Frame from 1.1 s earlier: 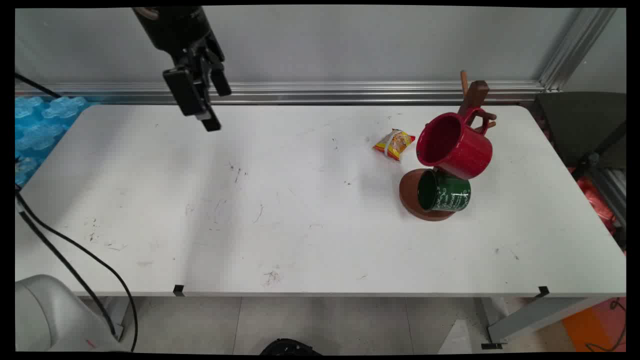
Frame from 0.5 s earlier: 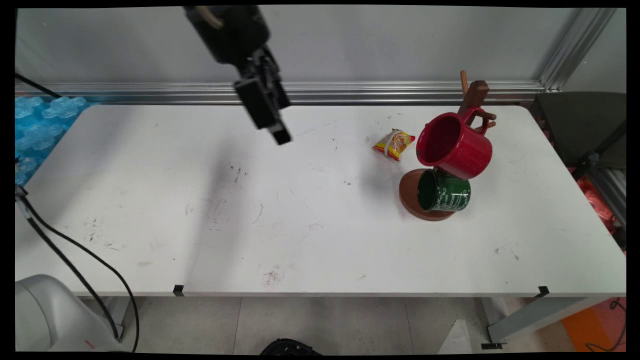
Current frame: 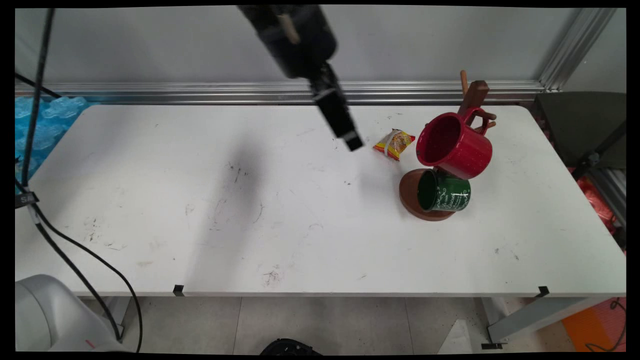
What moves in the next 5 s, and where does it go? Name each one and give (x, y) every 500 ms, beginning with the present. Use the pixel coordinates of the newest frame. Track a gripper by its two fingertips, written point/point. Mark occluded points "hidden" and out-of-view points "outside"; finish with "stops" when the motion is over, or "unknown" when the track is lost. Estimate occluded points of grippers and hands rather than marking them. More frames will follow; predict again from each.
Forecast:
red mug: (455, 144) (455, 144) (455, 144) (455, 144) (454, 144) (454, 144) (453, 144) (467, 147) (479, 152) (461, 155) (421, 154)
robot gripper: (356, 147)/(342, 111) (417, 152)/(395, 118) (457, 157)/(430, 126) (471, 163)/(440, 134) (473, 164)/(447, 142) (468, 162)/(451, 149) (463, 160)/(456, 156) (477, 163)/(470, 158) (490, 167)/(482, 163) (472, 169)/(465, 164) (429, 166)/(424, 160)

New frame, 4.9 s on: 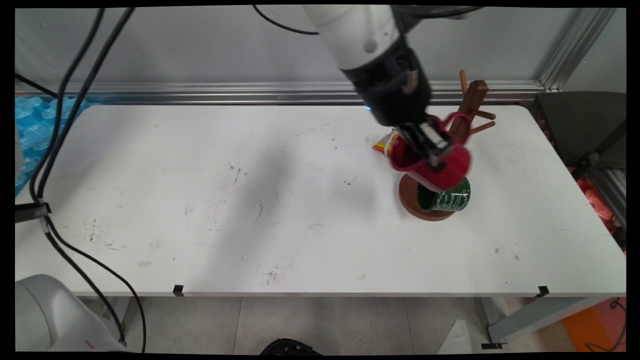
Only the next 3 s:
red mug: (430, 156) (365, 138) (321, 120) (300, 115) (292, 127) (288, 142) (283, 150)
robot gripper: (439, 168)/(434, 162) (367, 151)/(364, 145) (321, 132)/(320, 127) (302, 127)/(301, 122) (294, 138)/(294, 133) (291, 153)/(290, 148) (287, 161)/(286, 156)

